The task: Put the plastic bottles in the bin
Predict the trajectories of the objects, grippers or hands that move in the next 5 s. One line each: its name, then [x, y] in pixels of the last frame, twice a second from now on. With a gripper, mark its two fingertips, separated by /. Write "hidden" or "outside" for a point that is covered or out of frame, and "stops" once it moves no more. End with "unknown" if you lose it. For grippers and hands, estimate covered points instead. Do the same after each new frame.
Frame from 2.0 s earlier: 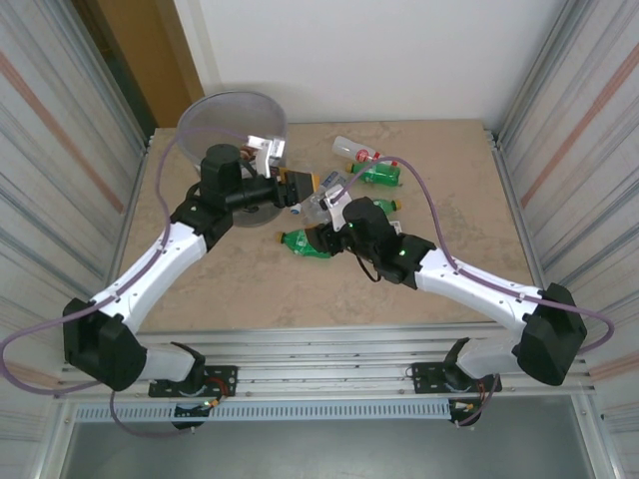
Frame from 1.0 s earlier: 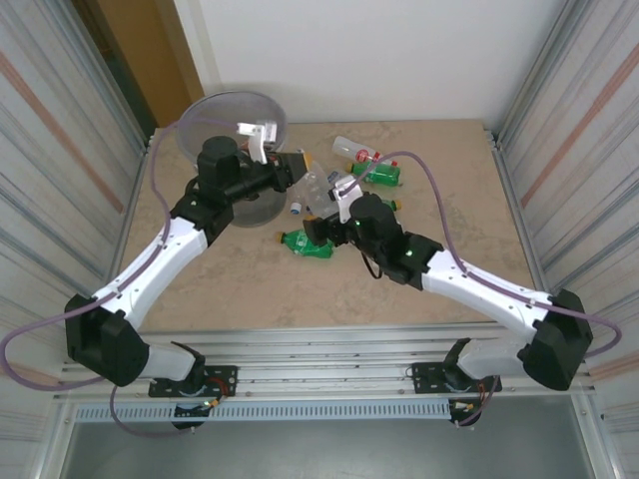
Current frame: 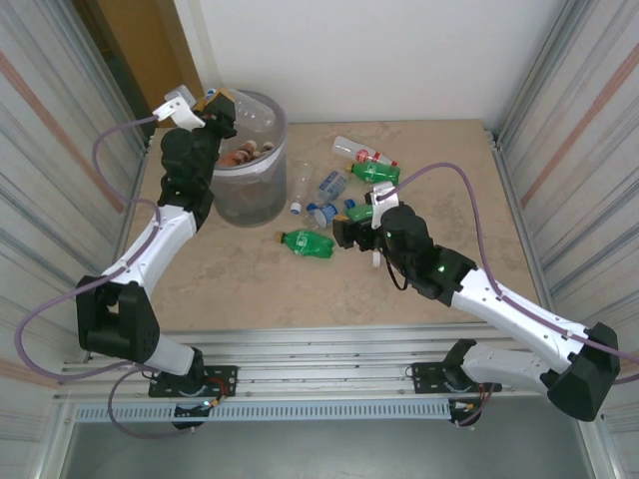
clear plastic bottle: [246, 110] [248, 124] [249, 140] stops
robot's left gripper: [214, 95]/[222, 91] [223, 111]/[231, 107] [212, 105]/[229, 96] [212, 108]/[232, 96] [225, 116]/[248, 106] [254, 126]/[285, 123] [257, 156]/[289, 158] [256, 163]/[288, 165] stops
robot's right gripper: [340, 216]/[377, 205] [340, 217]/[376, 206] [340, 217]/[376, 206] [341, 216]/[377, 205] [368, 206]/[405, 204] [412, 216]/[445, 233] [401, 244]/[430, 265] [391, 246]/[417, 269] [387, 243]/[412, 267] [386, 248]/[411, 271] [387, 254]/[413, 274]

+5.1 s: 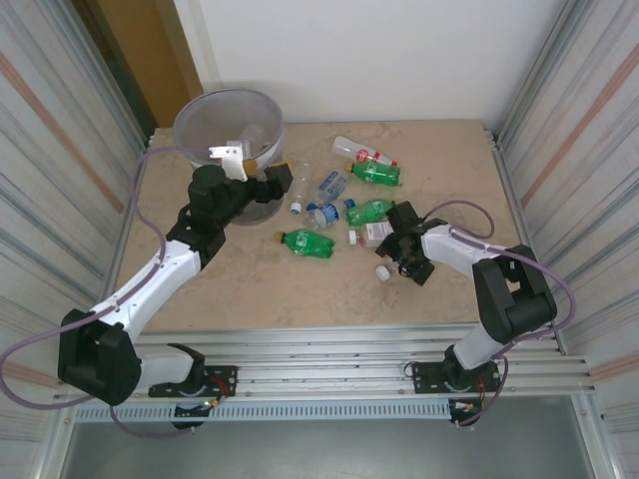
square bottle with pink label: [404, 259] [408, 258] [411, 249] [411, 225] [389, 188] [360, 178] [349, 165] [338, 159] [308, 142] [278, 127] [248, 113]
robot's left gripper: [256, 163]/[287, 164] [256, 162]/[286, 163] [256, 162]/[286, 162] [264, 166]/[292, 166] [293, 163]/[317, 169] [337, 169]/[354, 178] [342, 169]/[351, 173] [336, 167]/[343, 169] [291, 130]/[299, 129] [236, 103]/[245, 98] [225, 107]/[234, 101]
robot's right gripper: [387, 255]/[413, 274] [389, 261]/[413, 275] [395, 263]/[414, 274] [391, 235]/[414, 243] [372, 204]/[395, 204] [343, 192]/[365, 187] [329, 189]/[351, 181] [326, 191]/[354, 181] [340, 193]/[375, 183] [355, 201]/[391, 196] [358, 201]/[394, 197]

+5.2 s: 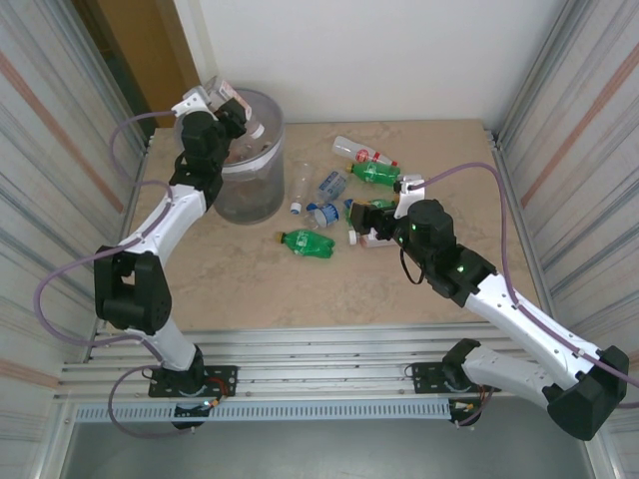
square bottle with pink label: [234, 106] [242, 113] [255, 123] [263, 127] [261, 128] stops
robot's left gripper: [224, 108]/[233, 102] [228, 111]/[237, 105] [223, 115]/[244, 103] [221, 117]/[242, 106] [241, 112]/[250, 108] [233, 122]/[245, 116] [234, 118]/[253, 109] [230, 126]/[262, 119] [222, 172]/[254, 168] [215, 175]/[248, 170] [216, 175]/[249, 171]
robot's right gripper: [358, 202]/[394, 197] [358, 202]/[394, 197] [358, 202]/[394, 197] [358, 202]/[395, 198] [359, 203]/[395, 199] [359, 203]/[395, 200] [361, 204]/[397, 202] [385, 199]/[419, 211] [370, 220]/[401, 235] [356, 230]/[386, 245] [351, 228]/[380, 244]

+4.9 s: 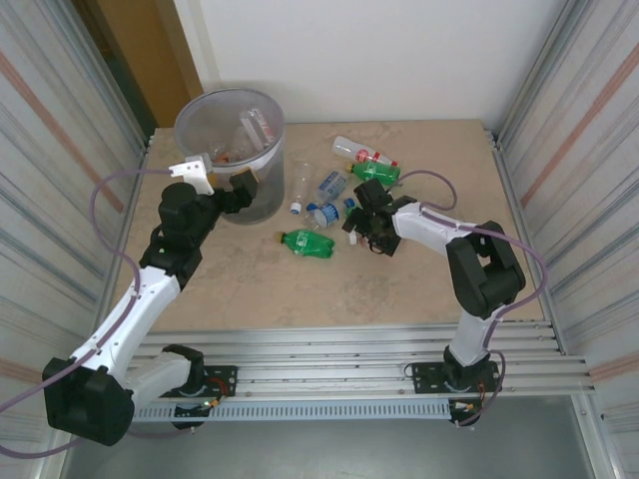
square bottle with pink label: [379, 235] [378, 234] [385, 236] [387, 234] [387, 232] [391, 233] [395, 224] [381, 203] [359, 184] [344, 178] [330, 171]
robot's left gripper: [216, 175]/[249, 171] [216, 176]/[249, 171] [220, 177]/[252, 173] [221, 179]/[254, 175] [223, 179]/[256, 175] [224, 179]/[256, 175] [227, 178]/[259, 173] [262, 167]/[292, 168] [312, 166]/[334, 172] [333, 174]/[346, 179] [334, 174]/[340, 176]
robot's right gripper: [352, 228]/[381, 244] [352, 229]/[380, 245] [363, 238]/[391, 253] [367, 235]/[397, 249] [367, 231]/[395, 243] [373, 236]/[394, 245] [381, 232]/[403, 239] [362, 214]/[387, 213] [341, 202]/[365, 196] [324, 197]/[347, 187] [320, 197]/[346, 184]

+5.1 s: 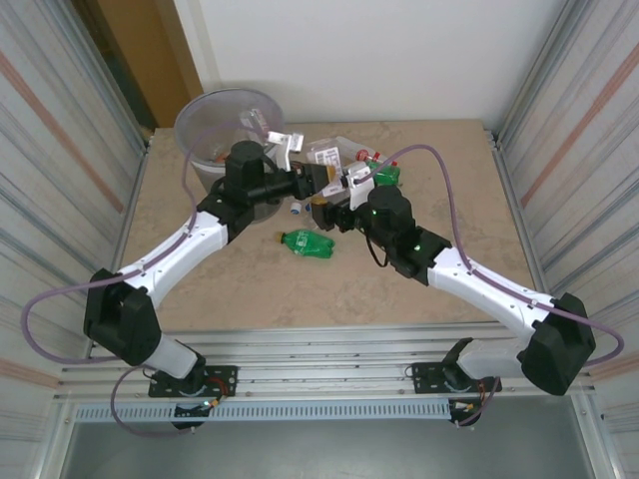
square bottle with pink label: [326, 170] [277, 144] [230, 123] [222, 119] [227, 124] [241, 137] [245, 135] [241, 136] stops
robot's left gripper: [326, 170]/[333, 172] [273, 138]/[281, 137] [225, 120]/[233, 116] [212, 114]/[220, 108] [211, 123]/[227, 112] [214, 124]/[226, 117] [231, 118]/[236, 115] [216, 126]/[224, 121] [216, 126]/[230, 116] [214, 136]/[240, 126] [192, 195]/[222, 183]
robot's right gripper: [317, 198]/[348, 182] [334, 192]/[371, 179] [349, 194]/[388, 187] [353, 198]/[392, 192] [353, 200]/[392, 194] [354, 201]/[393, 196] [351, 203]/[390, 198] [350, 204]/[388, 199] [359, 202]/[396, 201] [340, 207]/[375, 204] [309, 235]/[339, 223]

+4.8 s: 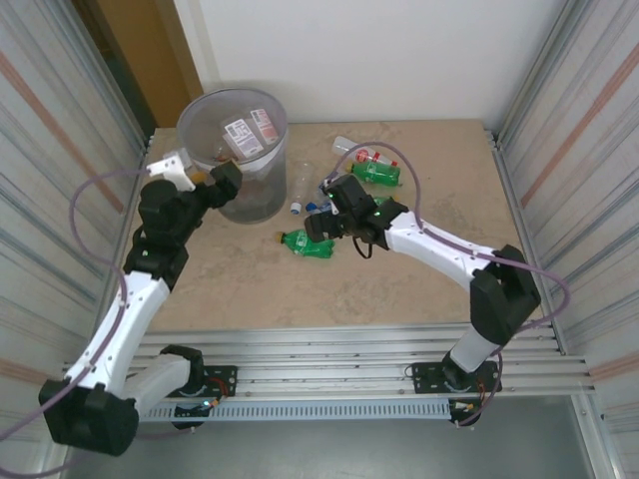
green bottle with yellow cap: [306, 242] [306, 242] [302, 244] [294, 248] [289, 253] [285, 256] [286, 227] [287, 199] [288, 177] [280, 164] [256, 139]
robot's left gripper: [204, 173]/[234, 163] [179, 220]/[207, 203] [190, 231]/[217, 213] [194, 232]/[220, 214] [195, 231]/[220, 213] [196, 231]/[221, 213] [216, 212]/[242, 203] [261, 191]/[282, 190] [284, 187]/[294, 188] [286, 176]/[290, 177] [237, 119]/[246, 121]
robot's right gripper: [314, 225]/[347, 215] [303, 245]/[332, 231] [300, 258]/[325, 243] [290, 263]/[315, 247] [289, 266]/[307, 251] [287, 270]/[300, 257] [287, 246]/[302, 233] [285, 217]/[302, 204] [281, 204]/[297, 191] [277, 198]/[297, 182] [303, 191]/[334, 178]

